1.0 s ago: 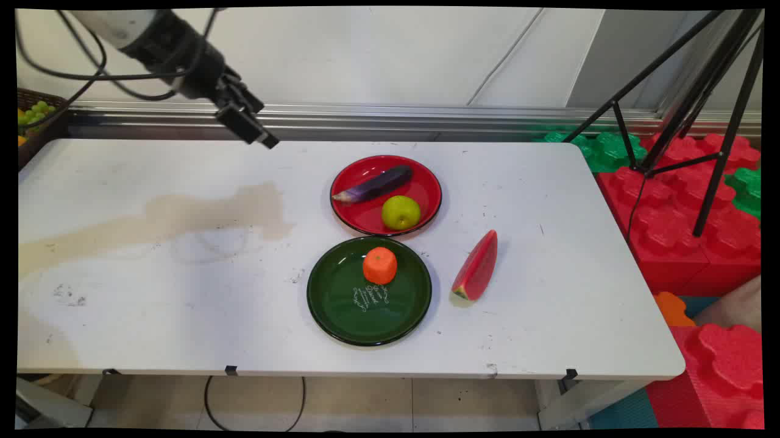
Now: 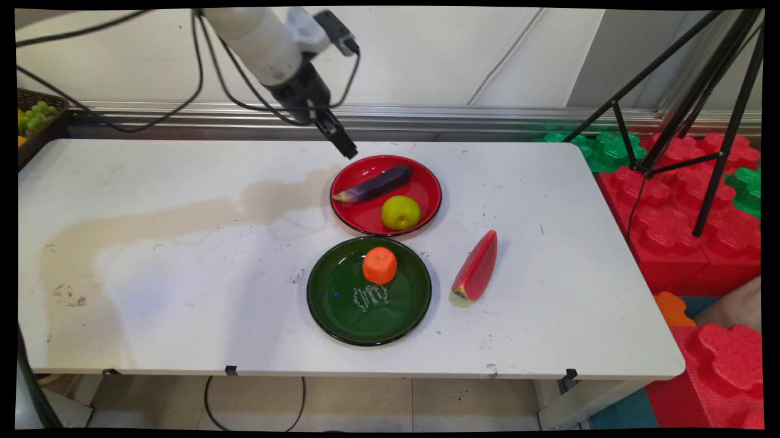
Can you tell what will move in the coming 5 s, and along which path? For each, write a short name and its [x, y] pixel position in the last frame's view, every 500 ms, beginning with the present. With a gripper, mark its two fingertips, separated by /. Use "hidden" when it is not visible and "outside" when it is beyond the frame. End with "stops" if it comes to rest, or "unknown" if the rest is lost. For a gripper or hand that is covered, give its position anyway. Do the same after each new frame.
purple eggplant: [375, 185] [375, 185] [375, 185] [375, 185] [371, 180] [368, 161] [367, 137] [365, 142] [355, 186] [344, 234] [339, 268]
robot gripper: [352, 156]/[353, 148] [362, 167]/[361, 157] [372, 177]/[368, 165] [381, 187]/[375, 173] [380, 184]/[376, 173] [376, 164]/[373, 154] [372, 139]/[370, 129] [364, 143]/[365, 133] [351, 192]/[353, 179] [338, 245]/[342, 229] [332, 279]/[336, 263]

